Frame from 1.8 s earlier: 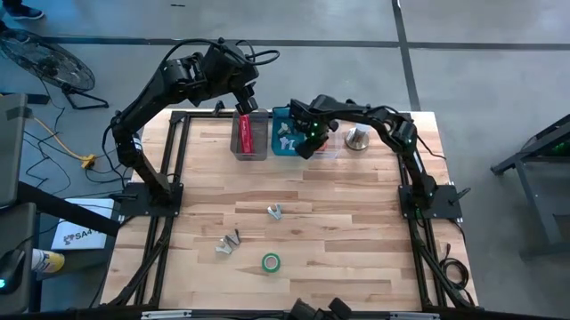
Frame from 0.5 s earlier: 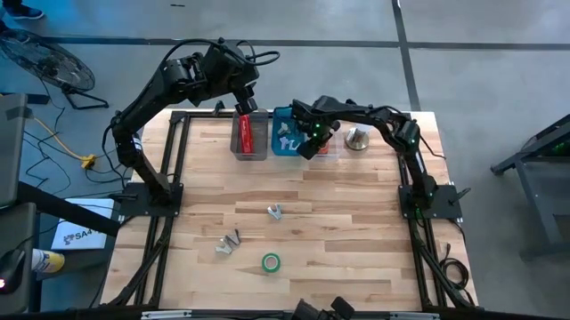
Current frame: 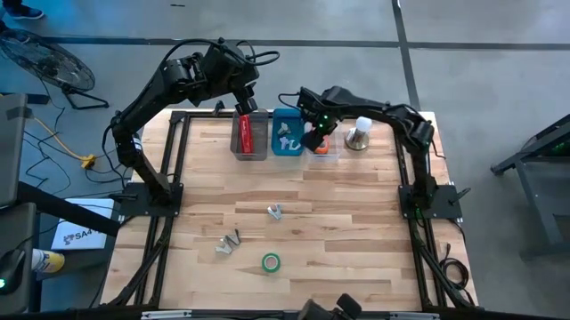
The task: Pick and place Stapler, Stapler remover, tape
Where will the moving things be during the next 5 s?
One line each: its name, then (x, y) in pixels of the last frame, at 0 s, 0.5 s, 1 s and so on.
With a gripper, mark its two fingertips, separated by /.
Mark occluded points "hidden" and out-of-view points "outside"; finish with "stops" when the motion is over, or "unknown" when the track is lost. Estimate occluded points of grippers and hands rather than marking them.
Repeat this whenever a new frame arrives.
robot's left gripper: (248, 68)/(253, 81) (247, 68)/(253, 82) (246, 75)/(252, 87) (247, 110)/(251, 121) (252, 138)/(257, 149) (247, 180)/(253, 191) (257, 217)/(266, 224) (259, 237)/(268, 243) (260, 252)/(268, 260) (260, 255)/(268, 262) (260, 256)/(262, 258)
robot's right gripper: (316, 142)/(322, 136) (318, 133)/(323, 126) (320, 121)/(326, 114) (327, 114)/(332, 106) (331, 113)/(336, 104) (341, 114)/(346, 104) (343, 114)/(348, 105) (344, 115)/(349, 106) (345, 117)/(350, 107) stops

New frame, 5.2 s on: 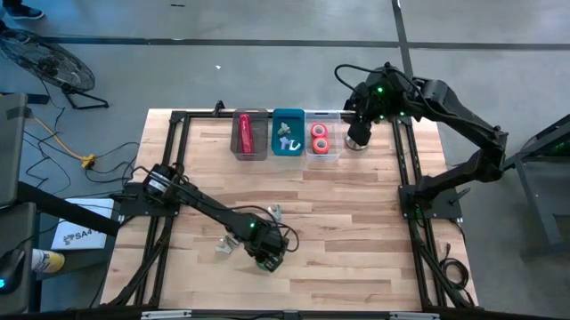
green tape roll: (267, 261) hidden hidden hidden (311, 100) (314, 100) (317, 100) (324, 91) (327, 87) (321, 97) (318, 107)
robot's left gripper: (260, 257)/(261, 258) (268, 215)/(269, 217) (287, 135)/(288, 137) (300, 95)/(301, 97) (310, 90)/(311, 92) (315, 89)/(316, 91) (315, 88)/(316, 91) (306, 75)/(315, 93) (267, 64)/(279, 82) (241, 64)/(253, 81) (226, 60)/(239, 76)
robot's right gripper: (344, 121)/(348, 110) (342, 121)/(346, 111) (334, 117)/(338, 106) (324, 118)/(325, 106) (318, 119)/(317, 106) (316, 115)/(315, 104) (315, 112)/(315, 109) (316, 104)/(316, 102) (323, 93)/(324, 91) (316, 103)/(317, 101) (316, 123)/(317, 121)

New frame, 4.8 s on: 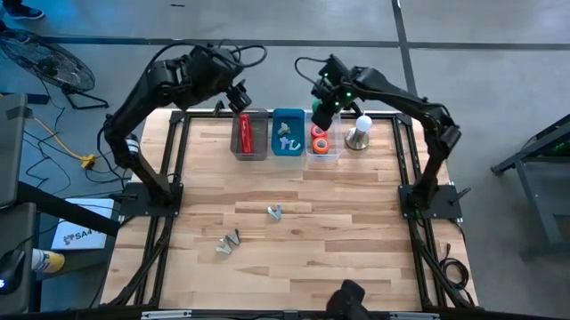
green tape roll: (318, 107) hidden (331, 124) stops
robot's left gripper: (230, 63)/(243, 79) (223, 57)/(235, 72) (222, 56)/(234, 71) (222, 56)/(235, 72) (222, 58)/(234, 73) (220, 62)/(231, 78) (215, 68)/(227, 83) stops
robot's right gripper: (315, 115)/(316, 114) (320, 126)/(321, 125) (325, 126)/(326, 125) (325, 127)/(328, 125) (323, 128)/(329, 123) (322, 121)/(329, 116) (306, 139)/(312, 133) (288, 167)/(293, 158) (284, 193)/(292, 186) (279, 204)/(286, 197) (277, 212)/(283, 205)

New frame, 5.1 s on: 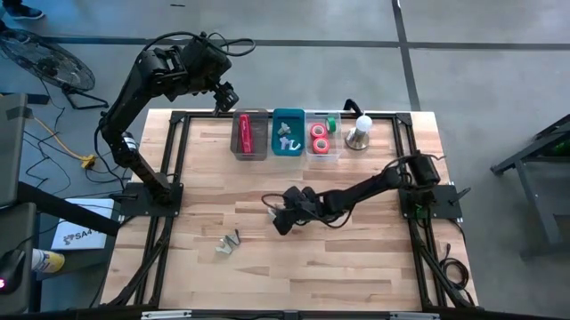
blue-grey staple remover: (275, 212) (275, 212) (275, 212) (276, 210) (276, 206) (278, 191) (283, 167) (291, 138) (293, 127) (290, 127) (286, 130)
robot's right gripper: (276, 212)/(283, 205) (273, 210)/(280, 203) (274, 209)/(280, 203) (276, 205)/(277, 204) (275, 202)/(276, 201) (277, 185)/(278, 184) (282, 164)/(283, 163) (292, 137)/(292, 135) (290, 125)/(290, 124) stops

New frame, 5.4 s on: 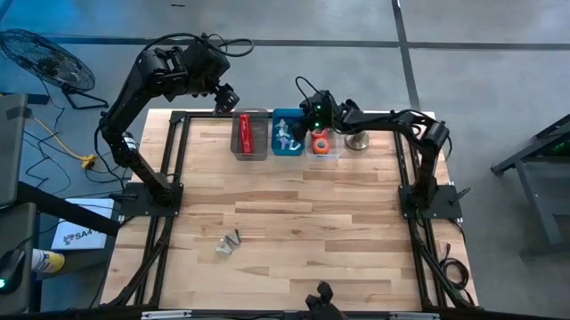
robot's left gripper: (216, 74)/(229, 87) (218, 79)/(230, 93) (228, 108)/(237, 123) (214, 150)/(221, 165) (211, 184)/(219, 199) (216, 230)/(215, 246) (218, 243)/(216, 255) (221, 243)/(218, 254) (222, 247)/(220, 259) (226, 250)/(224, 262) (230, 253)/(225, 265)
robot's right gripper: (288, 124)/(291, 121) (295, 121)/(299, 116) (313, 134)/(318, 129) (316, 155)/(321, 149) (315, 168)/(319, 161) (315, 173)/(318, 166) stops

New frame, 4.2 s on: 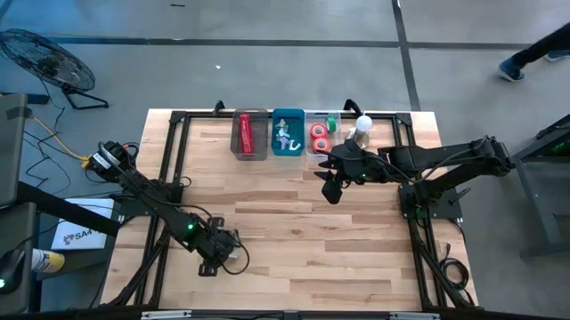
pale green staple remover: hidden hidden hidden hidden hidden hidden hidden hidden (260, 212) (277, 178) (286, 159)
robot's left gripper: (224, 247)/(222, 259) (229, 253)/(226, 265) (229, 255)/(224, 266) (231, 248)/(226, 262) (229, 249)/(222, 263) (228, 248)/(225, 258) (223, 254)/(223, 257) (238, 248)/(237, 251) (262, 217)/(262, 221) (277, 179)/(278, 182) (286, 160)/(287, 163)
robot's right gripper: (314, 173)/(318, 166) (314, 173)/(318, 166) (315, 174)/(318, 166) (315, 174)/(318, 167) (315, 174)/(318, 167) (314, 174)/(318, 167) (314, 174)/(318, 167) (314, 174)/(318, 167) (309, 178)/(312, 171) (298, 172)/(300, 165) (298, 169)/(300, 162)

